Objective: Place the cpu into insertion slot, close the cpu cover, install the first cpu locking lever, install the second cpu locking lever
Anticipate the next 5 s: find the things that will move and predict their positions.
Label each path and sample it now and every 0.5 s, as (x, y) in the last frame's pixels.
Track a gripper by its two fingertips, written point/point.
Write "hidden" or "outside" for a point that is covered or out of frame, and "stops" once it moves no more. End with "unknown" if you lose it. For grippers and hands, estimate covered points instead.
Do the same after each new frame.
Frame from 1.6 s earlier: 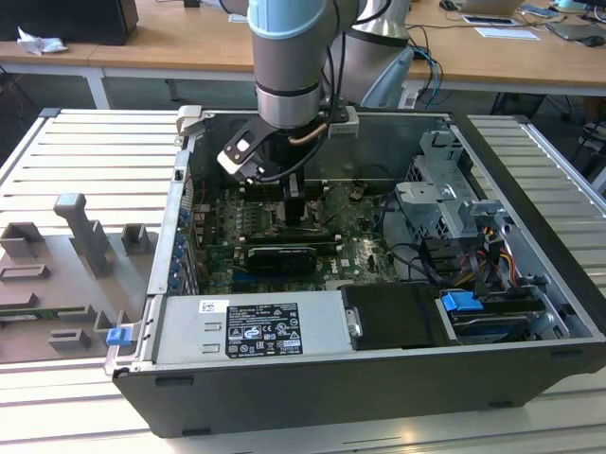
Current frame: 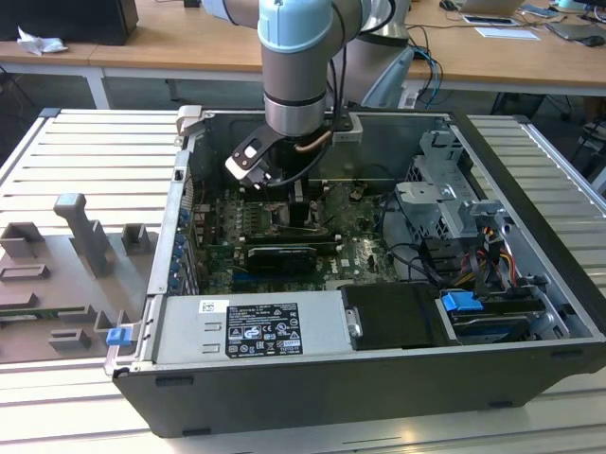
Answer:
gripper: (298, 230)/(295, 210) (297, 232)/(295, 212) (297, 232)/(295, 211) (298, 232)/(295, 209) (297, 231)/(294, 208) (297, 230)/(294, 206) (298, 227)/(295, 206) (297, 223)/(296, 212) (297, 217)/(297, 217) stops

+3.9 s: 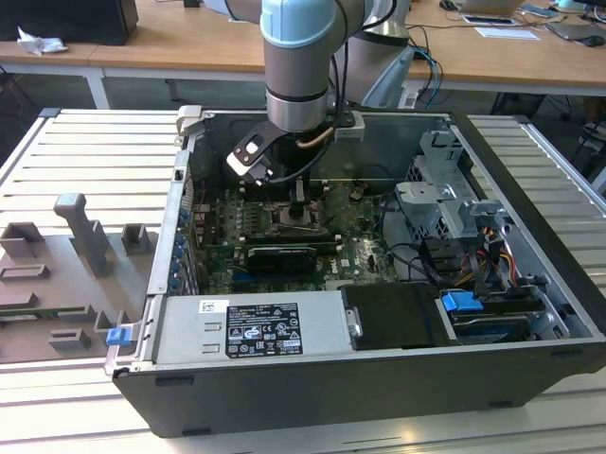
gripper: (297, 217)/(297, 217) (297, 217)/(297, 216) (298, 215)/(298, 215) (298, 214)/(298, 213) (298, 211)/(298, 210) (299, 200)/(299, 200) (300, 200)/(300, 200) (301, 196)/(301, 196) (303, 195)/(302, 194) (307, 190)/(307, 190) (316, 190)/(316, 189)

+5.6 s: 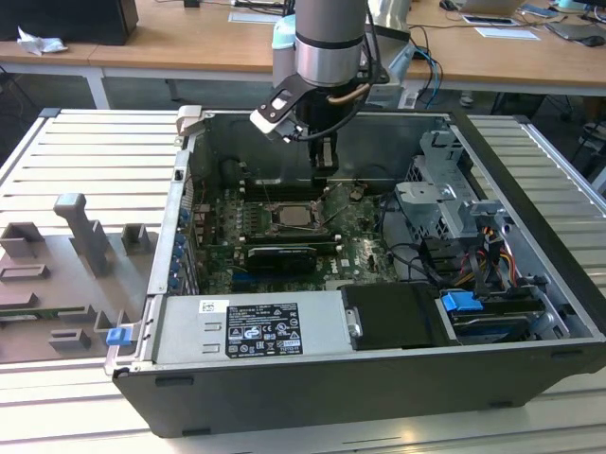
gripper: (319, 190)/(319, 189) (327, 190)/(327, 189) (333, 190)/(333, 189) (337, 189)/(337, 189) (341, 189)/(341, 189) (343, 189)/(343, 189) (345, 189)/(345, 189) (348, 189)/(347, 189) (350, 189)/(349, 189) (352, 189)/(352, 189) (357, 191)/(357, 191)

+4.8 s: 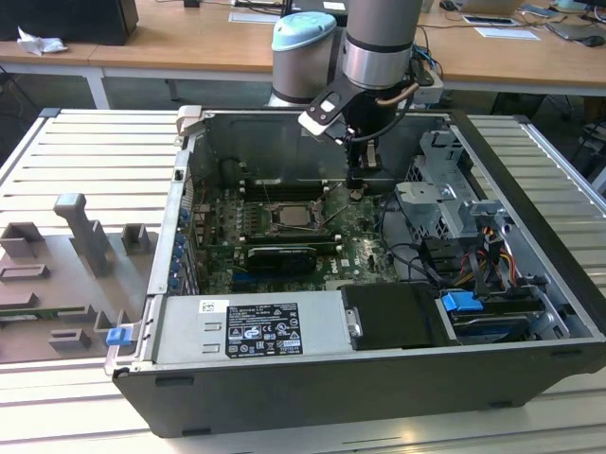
gripper: (355, 190)/(355, 190) (360, 194)/(360, 194) (357, 197)/(357, 197) (355, 197)/(355, 197) (353, 198)/(353, 197) (352, 198)/(352, 197) (351, 198)/(351, 197) (348, 198)/(348, 197) (345, 198)/(345, 197) stops

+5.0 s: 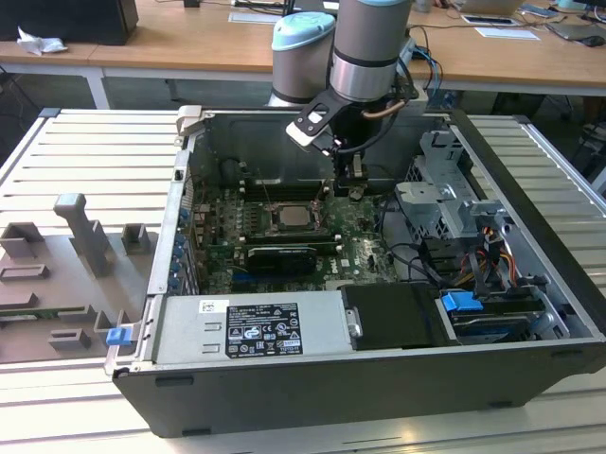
metal CPU socket cover: (320, 200) (319, 199) (317, 199) (316, 199) (316, 199) (311, 200) (304, 201) (301, 205) (299, 209) (296, 213) (294, 216)
gripper: (341, 198)/(341, 198) (339, 198)/(339, 198) (337, 198)/(337, 198) (336, 198)/(335, 198) (334, 198)/(334, 198) (332, 198)/(332, 198) (328, 198)/(328, 198) (326, 198)/(326, 198) (325, 199)/(325, 199) (322, 200)/(321, 200) (316, 203)/(316, 203)

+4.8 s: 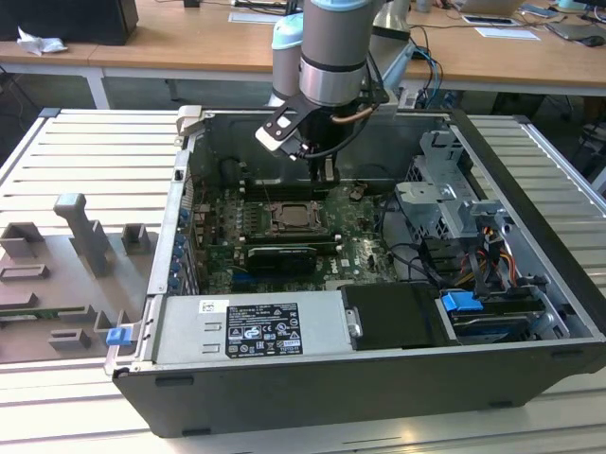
gripper: (318, 201)/(318, 201) (311, 207)/(311, 206) (302, 207)/(302, 207) (298, 208)/(298, 207) (297, 208)/(297, 207) (298, 205)/(298, 204) (299, 188)/(299, 188) stops

